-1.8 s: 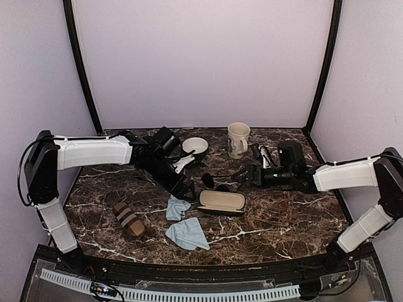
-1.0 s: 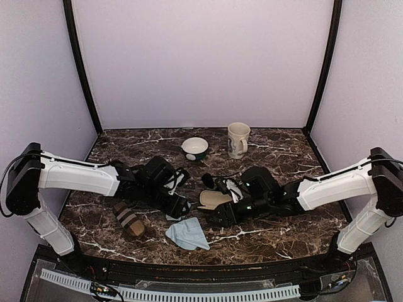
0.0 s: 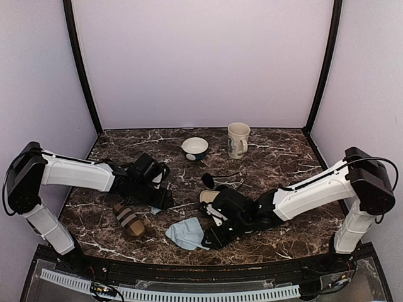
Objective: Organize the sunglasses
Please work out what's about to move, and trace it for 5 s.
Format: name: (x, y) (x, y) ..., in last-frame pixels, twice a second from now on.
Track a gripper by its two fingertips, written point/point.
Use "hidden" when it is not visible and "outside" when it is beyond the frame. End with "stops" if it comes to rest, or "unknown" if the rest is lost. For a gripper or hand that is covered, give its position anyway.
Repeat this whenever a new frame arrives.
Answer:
larger light blue cleaning cloth: (188, 234) (188, 234) (188, 234) (188, 234) (189, 231) (191, 228) (192, 225) (194, 223) (195, 221) (196, 224) (197, 227)
robot's left gripper: (157, 199)/(172, 203) (170, 195)/(184, 200) (183, 209)/(193, 215) (187, 213)/(195, 218) (192, 215)/(197, 219) (193, 217)/(195, 218) (192, 215)/(193, 215) (187, 200)/(188, 200) (182, 203)/(183, 203) (183, 212)/(183, 213) (183, 225)/(184, 225)
robot's right gripper: (203, 245)/(212, 239) (205, 250)/(211, 246) (208, 246)/(209, 246) (211, 243)/(211, 243) (212, 239)/(212, 239) (211, 237)/(211, 237) (210, 234)/(211, 234) (212, 226)/(212, 226) (212, 215)/(212, 215) (216, 223)/(217, 223) (215, 237)/(215, 237)

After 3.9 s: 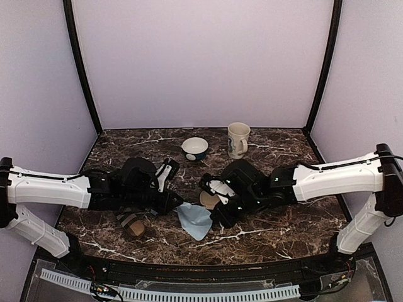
larger light blue cleaning cloth: (195, 220) (196, 223) (197, 227) (198, 230) (199, 233) (199, 236) (200, 240) stops
robot's left gripper: (182, 201)/(182, 201) (183, 211)/(184, 211) (183, 221)/(184, 222) (181, 225)/(182, 225) (182, 218)/(183, 219) (184, 217)/(185, 217) (181, 240)/(181, 241) (183, 246)/(183, 247) stops
robot's right gripper: (212, 217)/(212, 217) (216, 219)/(216, 218) (215, 235)/(215, 235) (223, 228)/(223, 228) (226, 222)/(227, 222) (218, 225)/(222, 222) (211, 231)/(217, 228) (205, 230)/(210, 227) (204, 232)/(210, 229) stops

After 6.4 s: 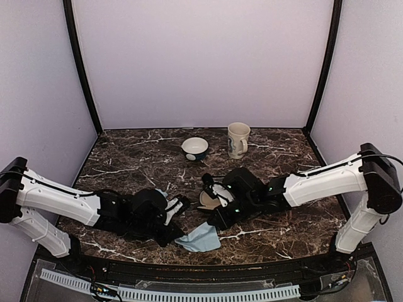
larger light blue cleaning cloth: (201, 239) (201, 235) (199, 239) (198, 247) (199, 247) (199, 246) (199, 242) (199, 241) (199, 242) stops
robot's left gripper: (183, 233)/(183, 234) (184, 223)/(184, 224) (185, 223)/(186, 223) (182, 233)/(183, 234) (176, 231)/(177, 231) (180, 227)/(180, 228) (183, 219)/(184, 219) (186, 220)/(187, 220) (185, 224)/(185, 224) (183, 231)/(184, 232) (182, 235)/(183, 235)
robot's right gripper: (209, 222)/(209, 222) (213, 216)/(213, 216) (210, 221)/(210, 221) (211, 236)/(212, 235) (219, 231)/(219, 231) (216, 225)/(217, 225) (215, 219)/(215, 219) (214, 222)/(214, 222) (215, 229)/(216, 229) (214, 231)/(214, 230) (214, 237)/(215, 236)

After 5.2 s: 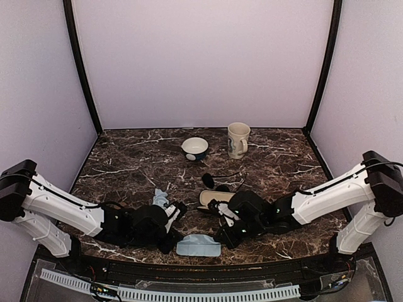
larger light blue cleaning cloth: (199, 245) (199, 247) (199, 247) (199, 247) (199, 247) (199, 247) (199, 247) (199, 247) (199, 247) (203, 241) (212, 227)
robot's left gripper: (182, 237)/(183, 237) (182, 241)/(183, 242) (179, 246)/(182, 249) (174, 241)/(183, 250) (171, 226)/(181, 232) (176, 232)/(184, 237) (179, 236)/(184, 239) (179, 238)/(182, 240) (181, 239)/(182, 239) (182, 237)/(183, 238) (200, 217)/(201, 217)
robot's right gripper: (214, 239)/(215, 239) (216, 244)/(218, 243) (214, 250)/(218, 247) (215, 245)/(222, 240) (218, 235)/(226, 231) (216, 238)/(223, 234) (215, 238)/(220, 235) (216, 238)/(219, 236) (217, 237)/(218, 237) (219, 234)/(219, 234) (228, 219)/(228, 219)

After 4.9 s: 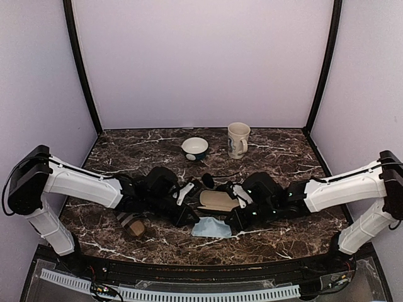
larger light blue cleaning cloth: (212, 228) (216, 221) (221, 214) (222, 209) stops
robot's left gripper: (197, 220)/(198, 220) (208, 203)/(209, 203) (209, 202)/(209, 202) (206, 197)/(206, 197) (206, 198)/(207, 198) (204, 201)/(205, 201) (203, 203)/(204, 204) stops
robot's right gripper: (226, 221)/(226, 221) (239, 207)/(239, 207) (239, 203)/(239, 203) (240, 198)/(240, 198) (237, 199)/(237, 199) (236, 200)/(236, 200) (236, 204)/(237, 204) stops

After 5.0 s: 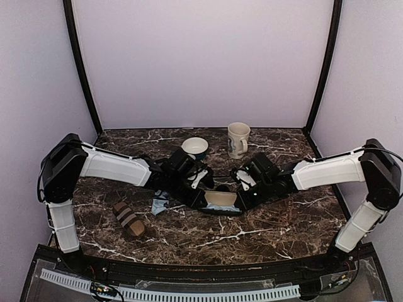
robot's left gripper: (205, 205)/(206, 205) (204, 206)/(204, 206) (205, 206)/(205, 206) (204, 206)/(205, 207) (203, 206)/(206, 208) (203, 206)/(205, 207) (202, 204)/(205, 206) (203, 193)/(209, 197) (207, 203)/(215, 208) (209, 207)/(215, 212) (210, 210)/(214, 213)
robot's right gripper: (236, 205)/(236, 205) (237, 206)/(237, 206) (237, 206)/(237, 206) (236, 206)/(237, 206) (235, 207)/(237, 206) (236, 205)/(237, 204) (236, 203)/(237, 203) (232, 200)/(236, 198) (224, 208)/(231, 205) (222, 209)/(229, 206) (222, 214)/(228, 212)

